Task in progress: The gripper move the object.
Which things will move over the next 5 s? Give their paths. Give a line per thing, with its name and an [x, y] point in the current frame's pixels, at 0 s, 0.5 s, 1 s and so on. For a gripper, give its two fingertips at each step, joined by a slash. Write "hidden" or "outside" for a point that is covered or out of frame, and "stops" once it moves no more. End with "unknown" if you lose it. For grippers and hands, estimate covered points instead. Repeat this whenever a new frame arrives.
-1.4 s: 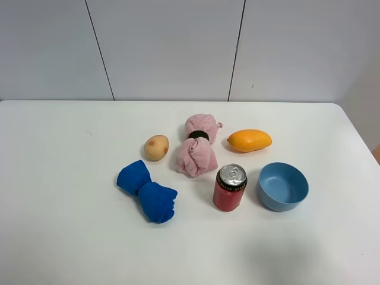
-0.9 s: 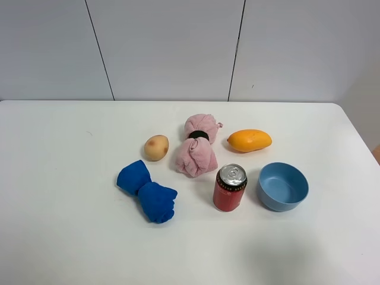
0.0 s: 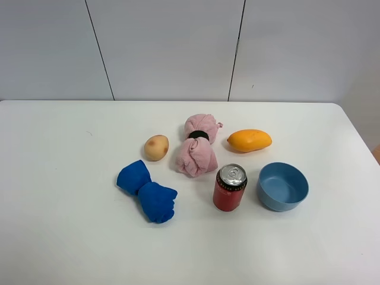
orange mango: [249, 140] [249, 140] [249, 140] [249, 140] [249, 140] [251, 132] [236, 109] [158, 148] [85, 186] [86, 204] [92, 210]
black robot gripper: outside outside [273, 111]/[279, 103] [254, 140]/[258, 127] [248, 157]/[252, 140] [247, 149]/[251, 134] [228, 129]/[234, 116] [148, 174]/[158, 157] [73, 218]/[86, 197] [76, 236]/[89, 212] [82, 241]/[93, 217]

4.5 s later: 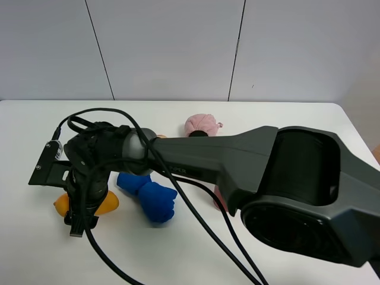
orange mango: [86, 204] [91, 210] [90, 209] [89, 207] stops

